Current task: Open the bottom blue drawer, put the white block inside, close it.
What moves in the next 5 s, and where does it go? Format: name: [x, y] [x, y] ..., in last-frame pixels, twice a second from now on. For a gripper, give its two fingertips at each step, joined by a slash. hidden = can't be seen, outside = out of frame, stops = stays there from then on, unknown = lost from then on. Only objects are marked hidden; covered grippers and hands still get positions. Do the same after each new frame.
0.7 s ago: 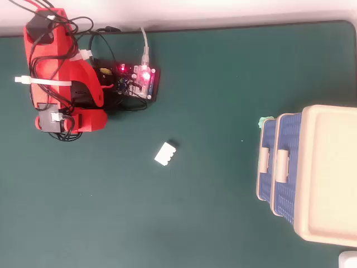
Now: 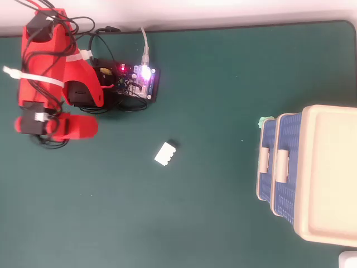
blue drawer: [300, 165] [300, 165] [300, 165] [300, 165] [296, 164] [275, 161] [254, 158] [248, 157] stops
gripper: [112, 120]/[94, 118] [135, 128]/[138, 145] [205, 137]/[214, 144] [244, 145]/[248, 151] [261, 150]/[264, 154] [261, 153]/[262, 154] [221, 148]/[222, 149] [197, 145]/[202, 149] [145, 133]/[153, 148] [154, 137]/[162, 151] [152, 138]/[157, 145]

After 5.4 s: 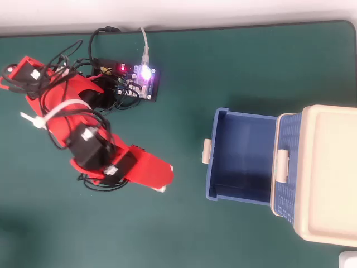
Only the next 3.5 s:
white block: [161, 178] [227, 152] [225, 152] [227, 155] [235, 156] hidden hidden hidden
blue drawer: [246, 157] [246, 157] [246, 157] [252, 158] [276, 162] [300, 165] stops
gripper: [156, 156]/[159, 166] [215, 139]/[224, 143] [180, 126]/[196, 135] [167, 128]/[179, 141] [204, 132]/[219, 142] [236, 141]/[251, 151] [131, 135]/[140, 153] [112, 120]/[94, 117]

